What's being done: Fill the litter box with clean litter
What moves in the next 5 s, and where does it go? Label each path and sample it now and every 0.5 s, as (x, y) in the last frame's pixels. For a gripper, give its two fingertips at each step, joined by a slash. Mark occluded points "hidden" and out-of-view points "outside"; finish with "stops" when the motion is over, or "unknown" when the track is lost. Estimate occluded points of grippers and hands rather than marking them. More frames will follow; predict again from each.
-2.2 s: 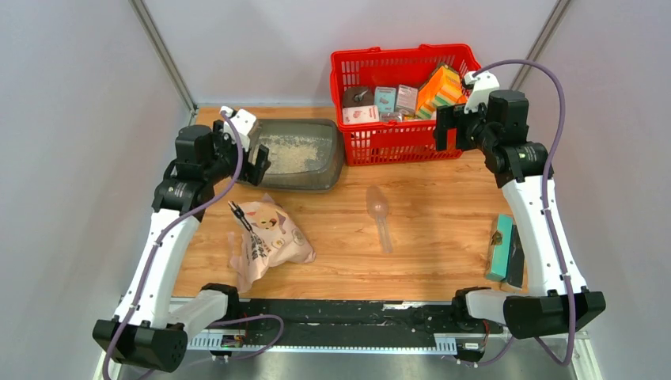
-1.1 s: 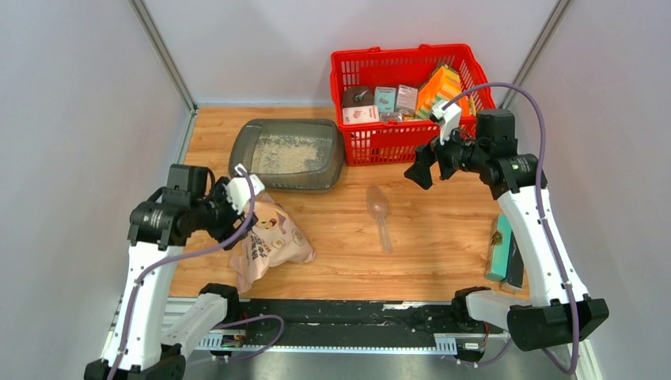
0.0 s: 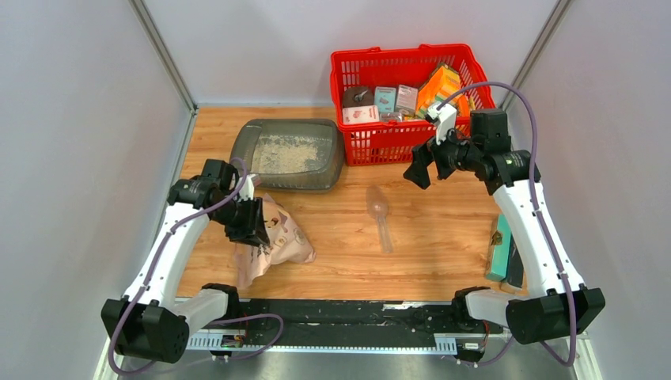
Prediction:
pink cat litter bag: (269, 239) (272, 238) (271, 238) (258, 245) (249, 250) (248, 251) (248, 251) (247, 250) (251, 245) (263, 239) (275, 233)
black bag clip: hidden hidden hidden (238, 219) (236, 222) (235, 224) (235, 224) hidden hidden hidden (292, 211)
robot's left gripper: (260, 244)/(268, 242) (265, 245)/(265, 245) (264, 233)/(264, 233) (286, 219)/(286, 219) (257, 203)/(272, 220) (225, 189)/(249, 200) (222, 207)/(241, 224) (231, 239)/(242, 250) (241, 222)/(241, 222) (264, 213)/(264, 213) (265, 221)/(267, 238)
robot's right gripper: (404, 175)/(426, 156) (402, 176)/(424, 157) (398, 178)/(419, 159) (392, 179)/(410, 156) (388, 188)/(402, 161) (388, 190)/(402, 163) (389, 190)/(404, 164) (387, 190)/(401, 165) (388, 190)/(402, 164) (387, 187)/(400, 160) (357, 199)/(361, 168)

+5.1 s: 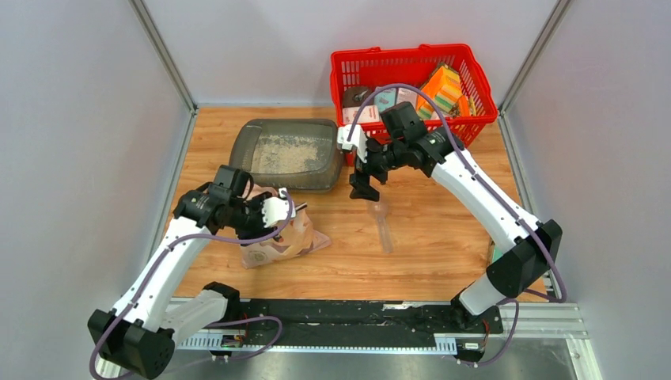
black bag clip: (292, 211) (286, 203) (279, 203) (302, 200) (358, 212) (414, 224) (427, 227) stops
robot's left gripper: (261, 219)/(265, 238) (244, 200)/(252, 221) (239, 201)/(249, 219) (247, 195)/(254, 213) (255, 205)/(258, 215) (261, 212)/(261, 212) (262, 214)/(262, 214) (266, 221)/(266, 221) (267, 219)/(267, 219) (236, 182)/(255, 191) (233, 198)/(248, 196)
robot's right gripper: (351, 196)/(353, 165) (330, 200)/(327, 166) (295, 220)/(290, 195) (300, 202)/(299, 198) (327, 194)/(327, 191) (425, 216)/(427, 213) (414, 206)/(429, 185) (328, 205)/(336, 186) (300, 211)/(302, 203) (300, 205)/(300, 205) (301, 204)/(301, 204)

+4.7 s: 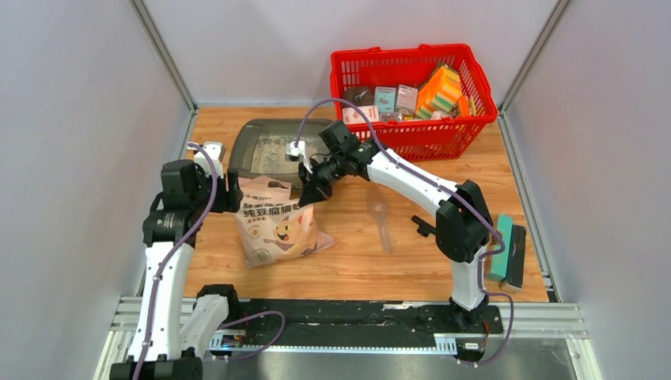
robot's left gripper: (222, 191)/(243, 194) (242, 196)/(247, 195) (258, 205)/(258, 205) (257, 208)/(257, 208) (246, 201)/(259, 208) (231, 178)/(245, 195) (237, 165)/(248, 185) (245, 174)/(255, 195) (251, 174)/(251, 174) (242, 179)/(242, 179) (242, 192)/(242, 192)
robot's right gripper: (300, 204)/(300, 204) (302, 204)/(302, 204) (311, 184)/(320, 166) (280, 217)/(281, 196) (285, 198)/(285, 198) (270, 189)/(270, 189) (272, 183)/(272, 183) (272, 179)/(272, 179) (272, 178)/(272, 178) (293, 173)/(303, 144) (299, 189)/(315, 165)

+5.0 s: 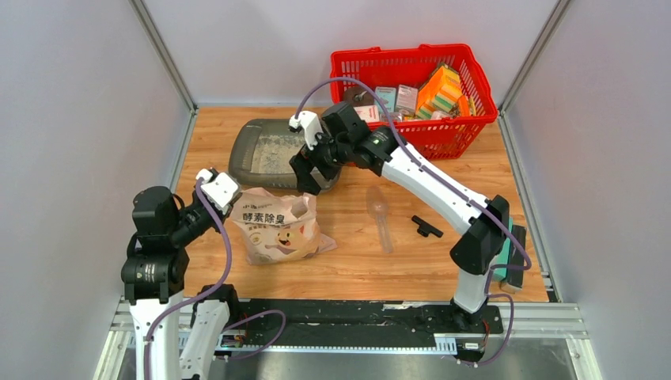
pink cat litter bag: (278, 226) (278, 226) (278, 224) (279, 219) (280, 214) (283, 208) (282, 208) (286, 214) (287, 220) stops
robot's left gripper: (242, 192)/(242, 192) (241, 190)/(241, 190) (239, 187)/(239, 187) (237, 189)/(237, 189) (237, 163)/(237, 163) (236, 146)/(253, 158) (212, 158)/(236, 166) (250, 177)/(257, 185) (255, 200)/(255, 200) stops
robot's right gripper: (298, 190)/(315, 166) (297, 207)/(316, 184) (299, 204)/(319, 180) (311, 205)/(316, 197) (315, 189)/(315, 189) (329, 164)/(329, 164) (310, 164)/(333, 141) (308, 167)/(330, 147) (302, 179)/(323, 160) (307, 174)/(313, 155) (285, 197)/(285, 174)

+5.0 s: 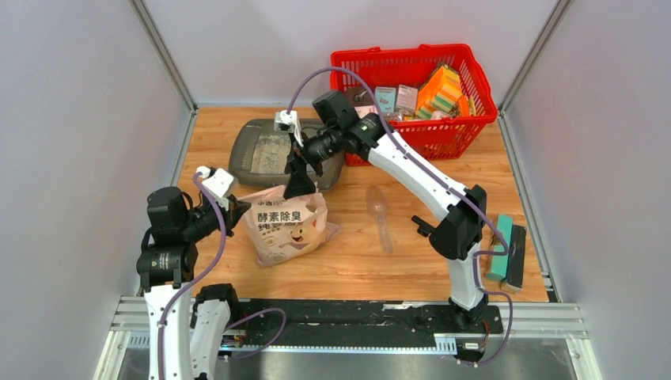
pink cat litter bag: (286, 223) (286, 219) (288, 218) (290, 217) (291, 221) (291, 223) (291, 223) (292, 215) (293, 210) (294, 212) (295, 216)
robot's left gripper: (250, 203)/(250, 203) (244, 182)/(257, 196) (255, 181)/(264, 202) (266, 198)/(266, 198) (262, 205)/(262, 205) (259, 205)/(259, 205) (258, 205)/(258, 205) (258, 189)/(258, 189) (266, 178)/(266, 178) (269, 197)/(269, 197) (268, 197)/(268, 197)
robot's right gripper: (285, 196)/(285, 173) (283, 186)/(283, 186) (281, 180)/(281, 180) (284, 179)/(289, 157) (312, 175)/(330, 152) (315, 205)/(332, 180) (323, 199)/(342, 180) (330, 183)/(330, 183) (336, 179)/(344, 171) (326, 198)/(348, 175) (331, 192)/(355, 169)

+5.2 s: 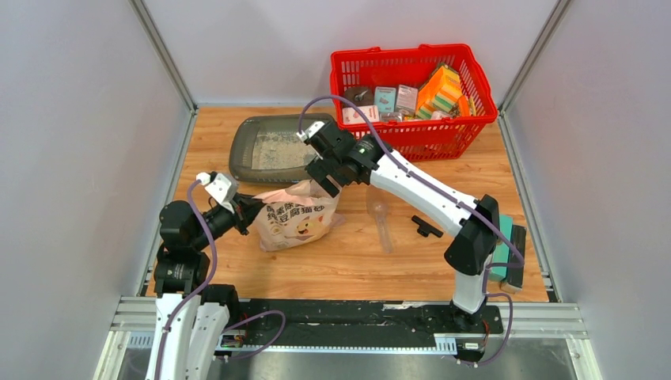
pink cat litter bag: (295, 215) (296, 213) (296, 212) (296, 212) (294, 210) (289, 204) (284, 197) stops
clear plastic scoop: (380, 215) (380, 215) (380, 215) (381, 216) (377, 213) (363, 201) (349, 189) (342, 183) (341, 183) (340, 187) (345, 195)
robot's left gripper: (268, 197)/(268, 197) (267, 197)/(267, 197) (265, 195)/(265, 195) (263, 197)/(263, 197) (264, 196)/(264, 196) (255, 160)/(268, 174) (287, 169)/(291, 190) (316, 161)/(317, 172) (293, 146)/(298, 159) (316, 164)/(316, 171) (313, 178)/(313, 178)
robot's right gripper: (335, 185)/(358, 162) (371, 174)/(397, 151) (382, 236)/(406, 222) (377, 249)/(396, 238) (391, 247)/(396, 244) (398, 214)/(402, 209) (382, 218)/(382, 211) (373, 213)/(373, 206) (374, 213)/(373, 207) (372, 215)/(371, 209) (379, 196)/(383, 172)

